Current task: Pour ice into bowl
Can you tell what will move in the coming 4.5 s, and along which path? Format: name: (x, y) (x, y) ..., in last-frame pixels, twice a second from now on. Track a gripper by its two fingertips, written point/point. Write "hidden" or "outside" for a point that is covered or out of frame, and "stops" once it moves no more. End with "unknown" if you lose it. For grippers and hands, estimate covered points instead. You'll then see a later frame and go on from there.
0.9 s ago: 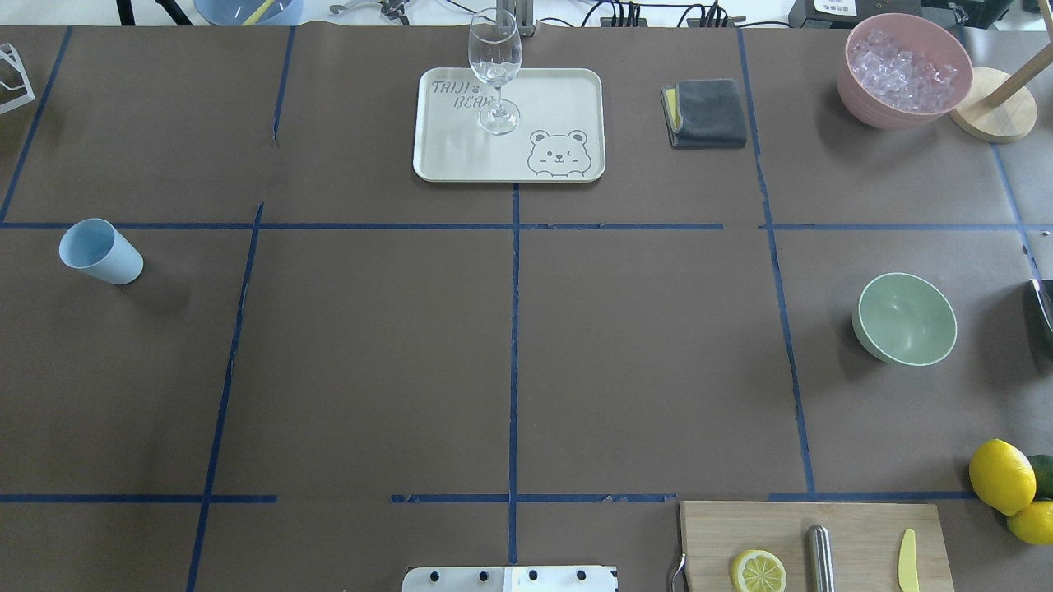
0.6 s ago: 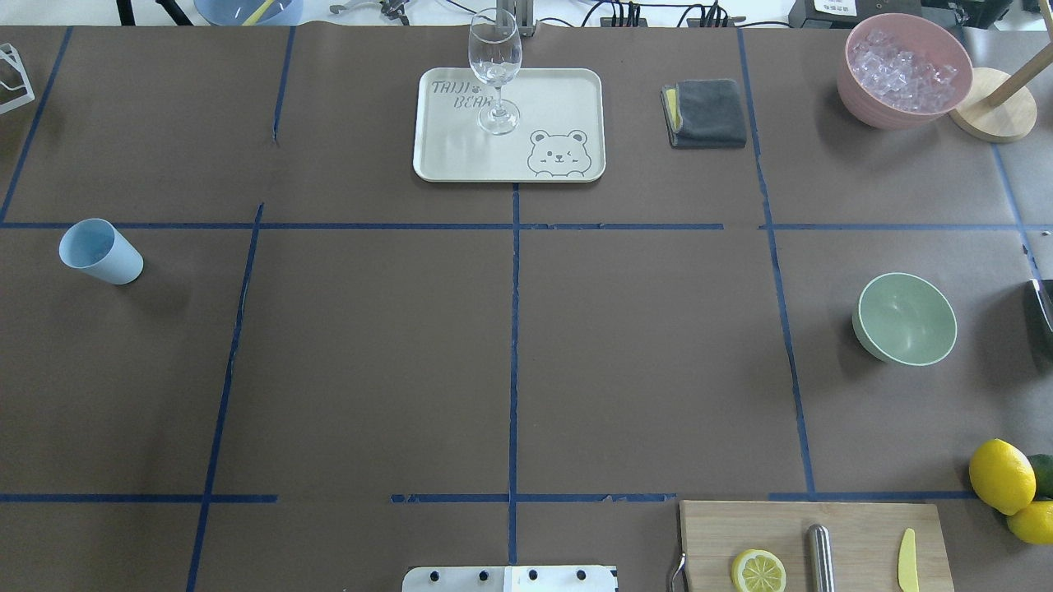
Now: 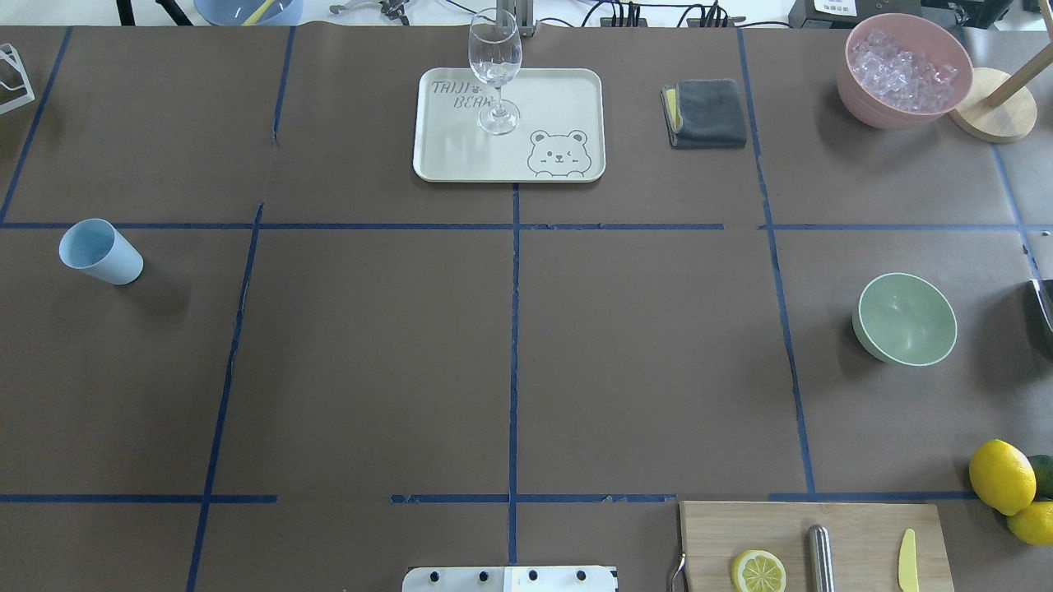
green bowl: (905, 319) (905, 319) (905, 319) (905, 319) (905, 319) (905, 319) (905, 319) (881, 304) (856, 289) (834, 275)
robot's left gripper: outside outside outside outside outside outside outside outside outside outside/(39, 240)
robot's right gripper: outside outside outside (942, 213)/(1000, 216) (884, 274)/(939, 280) (906, 303)/(963, 309) (908, 319)/(962, 325) (917, 328)/(930, 329) (911, 327)/(914, 327) (854, 278)/(857, 278)

